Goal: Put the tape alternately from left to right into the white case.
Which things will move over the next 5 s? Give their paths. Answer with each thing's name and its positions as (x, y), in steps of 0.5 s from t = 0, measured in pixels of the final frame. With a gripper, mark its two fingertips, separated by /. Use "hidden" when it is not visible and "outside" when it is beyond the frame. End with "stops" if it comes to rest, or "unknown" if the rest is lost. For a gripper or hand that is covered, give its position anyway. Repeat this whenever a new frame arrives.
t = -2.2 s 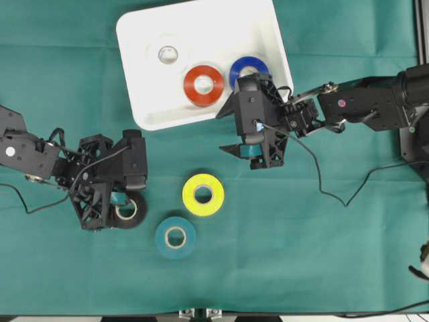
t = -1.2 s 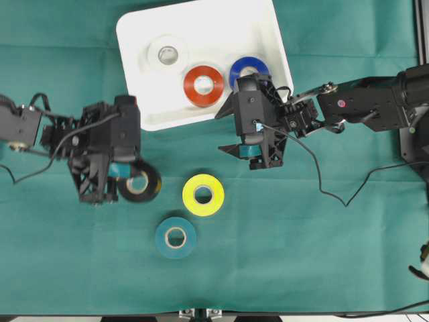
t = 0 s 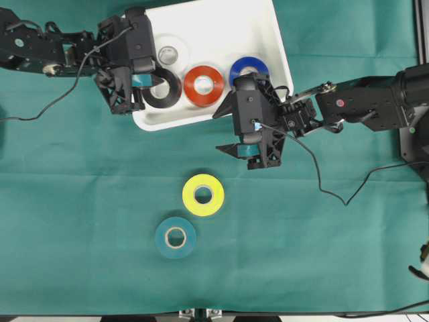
robot's left gripper: (162, 75)/(163, 78) (166, 79)/(167, 86) (167, 70)/(169, 91) (161, 72)/(163, 94) (148, 114)/(146, 137) (141, 135)/(138, 157) (137, 136)/(135, 158) stops
robot's right gripper: (219, 151)/(218, 115) (219, 151)/(218, 115) (219, 151)/(218, 115) (219, 151)/(218, 115) (219, 151)/(218, 115) (219, 151)/(218, 115) (218, 152)/(217, 115) (218, 153)/(216, 117) (213, 185)/(209, 148) (206, 183)/(206, 147) (203, 196)/(203, 160)

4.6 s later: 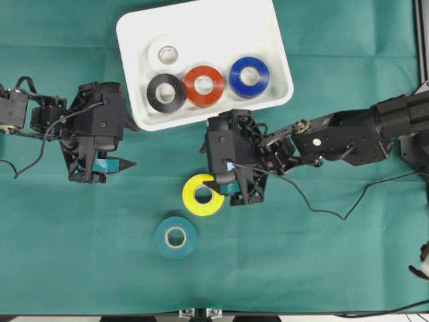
yellow tape roll: (203, 195) (203, 193) (202, 191) (202, 189) (203, 186) (207, 168) (207, 123) (205, 71) (204, 41) stops
robot's right gripper: (205, 186)/(204, 150) (203, 196)/(202, 160) (200, 195)/(200, 160) (198, 182)/(198, 169) (199, 179)/(199, 165) (205, 172)/(205, 157) (204, 112)/(206, 98) (201, 59)/(204, 45) (201, 30)/(205, 18) (203, 31)/(207, 19) (204, 44)/(217, 9)

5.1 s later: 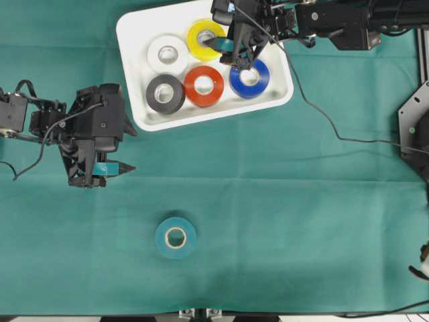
robot's left gripper: (136, 140)/(134, 162) (136, 140)/(134, 162) (136, 140)/(134, 162) (136, 140)/(134, 162) (136, 140)/(134, 162) (134, 149)/(133, 170) (141, 176)/(141, 197) (159, 196)/(159, 218) (166, 211)/(170, 231) (171, 216)/(175, 236) (168, 215)/(172, 234)
robot's right gripper: (204, 44)/(217, 10) (198, 80)/(206, 42) (207, 143)/(206, 102) (213, 161)/(209, 121) (217, 164)/(213, 124) stops

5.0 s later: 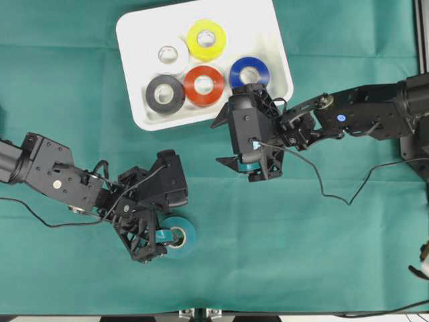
teal tape roll: (176, 237) (173, 237) (166, 236) (147, 231) (138, 227) (137, 191) (137, 136) (137, 87) (153, 59) (189, 39) (226, 19)
robot's left gripper: (168, 215)/(172, 234) (166, 221)/(167, 224) (163, 220)/(163, 223) (144, 214)/(145, 218) (136, 211)/(137, 214) (134, 177)/(135, 181) (133, 114)/(134, 117) (129, 68)/(130, 71) (145, 45)/(146, 48) (192, 25)/(194, 29) (226, 4)/(227, 7)
robot's right gripper: (219, 163)/(215, 124) (219, 164)/(215, 125) (219, 164)/(215, 125) (232, 162)/(229, 123) (250, 161)/(246, 121) stops

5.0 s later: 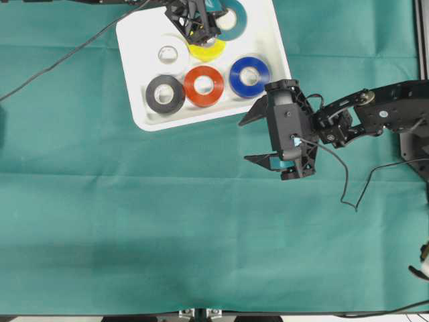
teal tape roll: (226, 19) (233, 18) (240, 26) (242, 27) stops
robot's left gripper: (226, 4)/(227, 7) (234, 3)/(234, 6) (232, 0)/(238, 32) outside/(229, 40) (210, 16)/(215, 60) (190, 61)/(189, 105) (175, 100)/(173, 143) (170, 102)/(167, 145) (155, 100)/(153, 144) (136, 99)/(133, 143) (122, 96)/(119, 141)
robot's right gripper: (248, 162)/(244, 122) (248, 162)/(244, 122) (248, 162)/(244, 122) (248, 162)/(244, 122) (248, 162)/(244, 122) (248, 162)/(244, 122) (248, 162)/(244, 122) (248, 161)/(244, 121) (259, 150)/(257, 108) (276, 147)/(274, 104) (296, 144)/(295, 101)

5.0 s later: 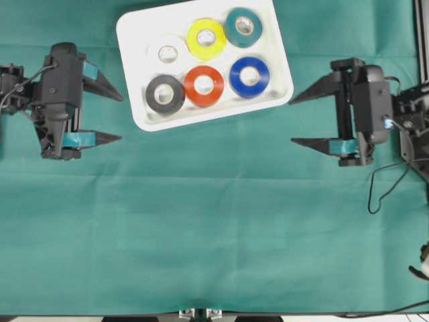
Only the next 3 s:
robot's left gripper: (122, 96)/(119, 141) (112, 93)/(109, 139) (107, 94)/(104, 140) (85, 88)/(82, 135) (73, 88)/(70, 135) (63, 87)/(61, 134) (52, 84)/(50, 132)
robot's right gripper: (296, 144)/(295, 101) (322, 138)/(321, 94) (339, 133)/(339, 90) (342, 132)/(343, 90) (343, 133)/(344, 91) (350, 133)/(350, 91) (350, 133)/(350, 91)

